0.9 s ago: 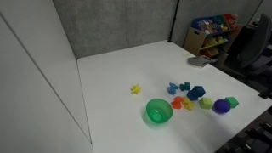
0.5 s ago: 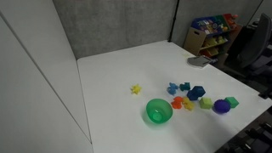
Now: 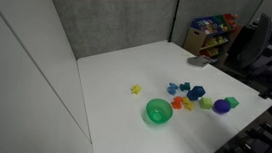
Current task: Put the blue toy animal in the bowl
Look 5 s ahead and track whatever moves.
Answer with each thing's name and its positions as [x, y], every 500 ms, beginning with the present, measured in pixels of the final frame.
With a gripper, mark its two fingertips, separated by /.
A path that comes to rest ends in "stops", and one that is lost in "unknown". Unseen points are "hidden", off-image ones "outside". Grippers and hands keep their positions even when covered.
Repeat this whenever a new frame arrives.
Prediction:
blue toy animal: [173, 89] [173, 89] [173, 89] [173, 89] [173, 89] [173, 89] [173, 89] [173, 89] [172, 87] [168, 81] [165, 78]
gripper: outside/[267, 57] outside/[262, 56] [249, 46]/[236, 50] [219, 50]/[206, 54] [200, 62]/[188, 65] [188, 72]/[177, 75] [182, 79]/[171, 82] [178, 84]/[168, 87] [175, 85]/[171, 86] [171, 76]/[168, 77] [167, 75]/[163, 76]

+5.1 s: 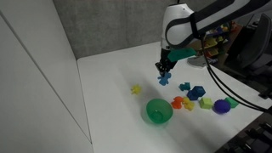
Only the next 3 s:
blue toy animal: [164, 79] [169, 88] [171, 104] [169, 112] [164, 113] [160, 113] [160, 113]
green plastic bowl: [159, 111] [159, 111] [164, 110] [165, 109] [161, 109] [158, 108] [157, 108]
gripper: [167, 75]/[164, 76] [171, 84]/[167, 85] [179, 90]/[172, 93] [184, 86]/[172, 92] [191, 73]/[178, 77] [201, 54]/[188, 57] [219, 41]/[205, 45]

